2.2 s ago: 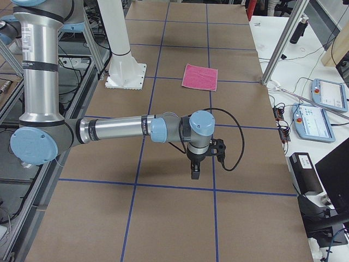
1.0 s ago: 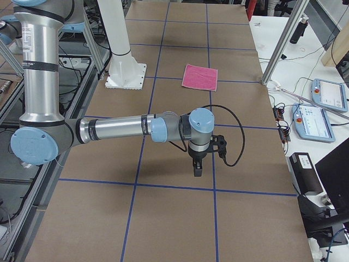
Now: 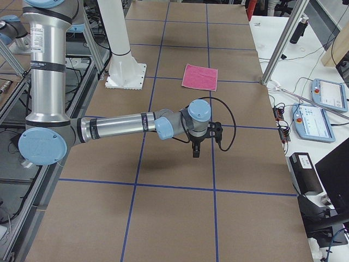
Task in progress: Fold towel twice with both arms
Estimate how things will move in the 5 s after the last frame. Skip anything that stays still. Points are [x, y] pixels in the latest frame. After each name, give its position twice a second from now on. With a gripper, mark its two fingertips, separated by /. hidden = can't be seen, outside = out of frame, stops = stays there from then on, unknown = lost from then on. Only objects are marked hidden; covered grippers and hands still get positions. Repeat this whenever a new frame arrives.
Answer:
robot's right gripper: [195, 140]/[196, 157] [194, 127]/[194, 142] [195, 111]/[194, 125] [192, 89]/[189, 101] [185, 78]/[180, 88] [185, 76]/[180, 84] [186, 78]/[181, 85] [185, 80]/[182, 86] [185, 81]/[181, 87] [184, 82]/[181, 86] [183, 83]/[182, 85]

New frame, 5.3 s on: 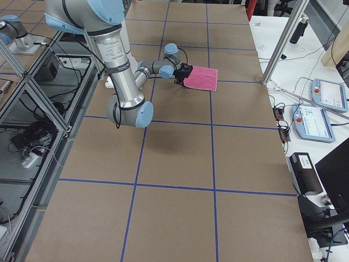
robot's left gripper: outside/[193, 3] outside/[196, 3] [200, 10]/[202, 13] [200, 27]/[204, 30] [194, 46]/[199, 48] [187, 56]/[192, 58] [180, 62]/[186, 65] [179, 64]/[184, 66] [179, 66]/[184, 68] stops

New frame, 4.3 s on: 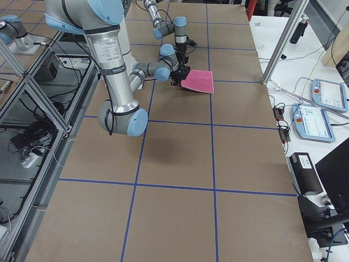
pink towel with gray underside: [197, 81] [197, 81] [197, 81] [197, 81] [197, 81] [194, 80] [192, 79] [190, 79] [188, 79] [190, 80] [191, 81]
robot's left gripper: [180, 67]/[183, 69] [180, 68]/[182, 69] [180, 68]/[182, 69] [180, 68]/[182, 69] [180, 68]/[180, 68] [178, 67]/[178, 67] [175, 63]/[175, 63] [174, 62]/[174, 62] [174, 63]/[174, 63] [180, 63]/[180, 63] [188, 62]/[188, 62]
robot's right gripper: [180, 85]/[180, 85] [180, 85]/[180, 85] [180, 85]/[180, 86] [180, 85]/[180, 86] [180, 85]/[180, 85] [179, 84]/[179, 84] [176, 82]/[176, 82] [173, 81]/[173, 81] [171, 80]/[171, 80] [177, 80]/[177, 80] [185, 81]/[184, 81]

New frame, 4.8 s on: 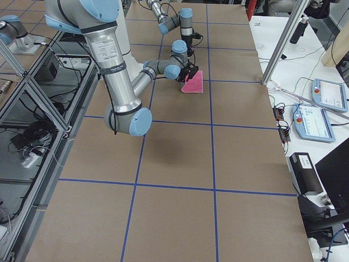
robot's left gripper: [186, 62]/[186, 62] [192, 64]/[192, 64] [195, 65]/[195, 65] [196, 65]/[196, 65] [199, 66]/[199, 66] [200, 67]/[200, 67] [200, 67]/[200, 67] [200, 67]/[200, 67] [199, 66]/[200, 67] [197, 64]/[203, 66] [194, 63]/[201, 66]
robot's right gripper: [183, 81]/[183, 81] [189, 83]/[189, 83] [195, 85]/[195, 85] [197, 85]/[197, 85] [197, 85]/[197, 85] [197, 86]/[197, 86] [198, 86]/[198, 86] [198, 86]/[198, 86] [200, 85]/[197, 88] [203, 80]/[195, 89] [203, 79]/[196, 88]

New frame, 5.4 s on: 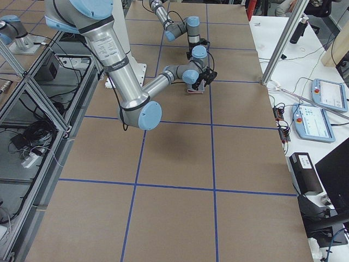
pink towel with gray underside: [196, 82] [196, 82] [196, 82] [196, 82] [196, 82] [196, 82] [196, 82] [196, 81] [197, 81] [202, 78] [209, 74]
robot's left gripper: [191, 66]/[197, 68] [188, 68]/[193, 70] [185, 68]/[190, 70] [184, 69]/[188, 71] [184, 70]/[188, 71] [185, 70]/[187, 71] [186, 71]/[186, 71] [188, 69]/[188, 69] [194, 66]/[194, 66] [202, 65]/[202, 65] [211, 66]/[211, 66]

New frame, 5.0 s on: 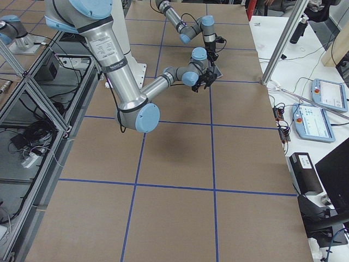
robot's left gripper: [211, 66]/[211, 66] [215, 68]/[217, 69] [213, 63]/[218, 65] [202, 64]/[208, 65] [191, 70]/[195, 71] [186, 74]/[190, 75] [186, 74]/[189, 75] [186, 74]/[190, 75] [187, 75]/[190, 75] stops
robot's right gripper: [205, 82]/[197, 91] [205, 82]/[197, 91] [205, 82]/[197, 91] [208, 82]/[200, 91] [211, 84]/[203, 93] stops

